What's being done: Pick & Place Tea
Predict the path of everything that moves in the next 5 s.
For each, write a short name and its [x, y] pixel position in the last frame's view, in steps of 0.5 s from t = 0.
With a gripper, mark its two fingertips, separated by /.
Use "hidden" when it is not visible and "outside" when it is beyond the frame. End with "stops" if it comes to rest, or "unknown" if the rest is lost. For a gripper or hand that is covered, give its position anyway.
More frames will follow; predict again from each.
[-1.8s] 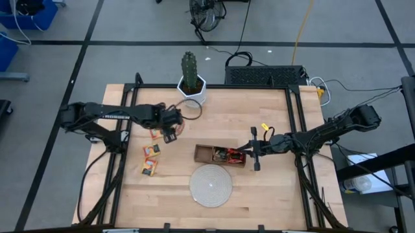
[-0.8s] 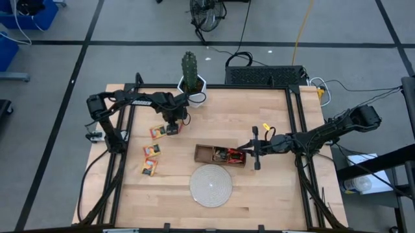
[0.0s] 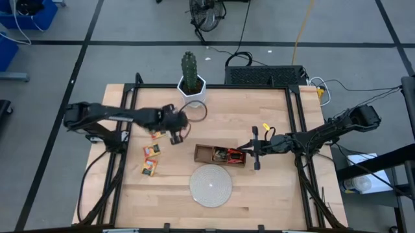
orange and yellow tea packet: hidden [203, 145] [208, 150] [211, 153] [211, 153] [210, 152] [212, 151] [210, 141] hidden hidden hidden
robot's left gripper: [180, 123]/[180, 124] [201, 143]/[202, 144] [208, 151]/[209, 151] [210, 150]/[210, 151] [210, 151]/[210, 151] [206, 149]/[206, 151] [192, 142]/[196, 146] [191, 148]/[195, 153] stops
robot's right gripper: [236, 148]/[236, 148] [236, 148]/[236, 147] [232, 156]/[231, 151] [215, 157]/[213, 149] [210, 156]/[209, 150] [209, 153]/[209, 153] [215, 151]/[215, 151] [209, 145]/[209, 145] [208, 150]/[208, 150] stops

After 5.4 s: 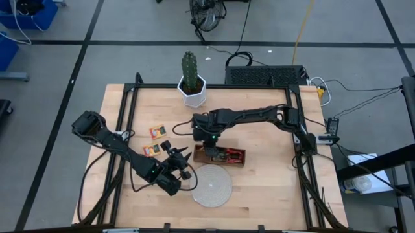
robot's left gripper: [189, 147]/[193, 152] [189, 147]/[193, 152] [189, 148]/[192, 153] [189, 148]/[192, 153] [189, 148]/[192, 153] [161, 128]/[165, 132] [153, 131]/[159, 135] [150, 137]/[155, 141] [155, 134]/[158, 137] [157, 133]/[160, 136] [159, 131]/[165, 138]
robot's right gripper: [204, 149]/[204, 149] [200, 148]/[199, 145] [194, 148]/[193, 143] [200, 153]/[200, 153] [201, 153]/[201, 153] [220, 134]/[220, 134] [239, 132]/[241, 126] [248, 137]/[250, 125] [253, 132]/[256, 121] stops

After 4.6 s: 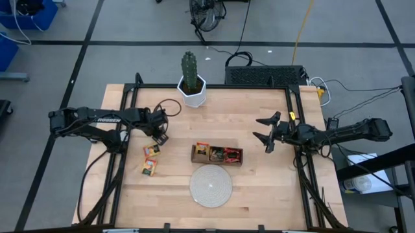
orange and yellow tea packet: hidden [158, 132] [155, 133] [152, 134] [160, 132] [182, 128] hidden [200, 150] [203, 150] stops
robot's left gripper: [157, 132]/[161, 136] [158, 129]/[165, 138] [149, 129]/[155, 138] [150, 131]/[154, 137] [151, 132]/[151, 133] [181, 124]/[182, 125] [198, 142]/[199, 142] [205, 149]/[205, 149] [206, 149]/[207, 150] [208, 149]/[210, 152] [208, 148]/[212, 155]

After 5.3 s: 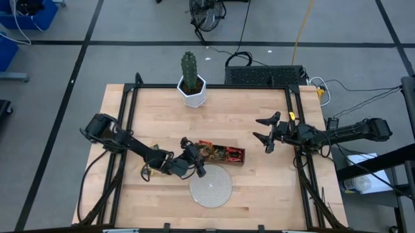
robot's left gripper: [208, 146]/[213, 154] [204, 149]/[206, 158] [204, 152]/[204, 152] [205, 154]/[205, 154] [204, 155]/[204, 155] [204, 157]/[204, 158] [204, 155]/[204, 156] [188, 145]/[189, 147] [152, 142]/[158, 153] [142, 147]/[148, 155] [146, 146]/[151, 154]

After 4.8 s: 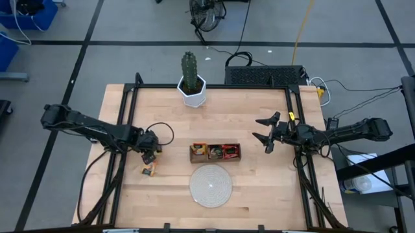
orange and yellow tea packet: [152, 150] [152, 151] [153, 152] [153, 152] hidden hidden hidden [200, 152] [201, 150] [207, 149] [209, 147]
robot's left gripper: [146, 146]/[151, 154] [145, 146]/[150, 154] [152, 143]/[154, 152] [151, 145]/[154, 155] [155, 149]/[156, 152] [176, 146]/[177, 146] [193, 150]/[194, 151] [204, 151]/[205, 152] [200, 149]/[201, 150] [209, 150]/[210, 150] [208, 146]/[210, 147]

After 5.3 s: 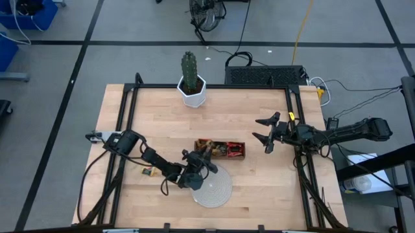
robot's left gripper: [208, 145]/[213, 147] [208, 145]/[214, 149] [216, 144]/[218, 152] [210, 140]/[210, 146] [212, 136]/[211, 142] [213, 139]/[212, 145] [213, 142]/[212, 148] [206, 141]/[206, 148] [207, 151]/[207, 159] [204, 154]/[204, 160] [202, 153]/[202, 159]

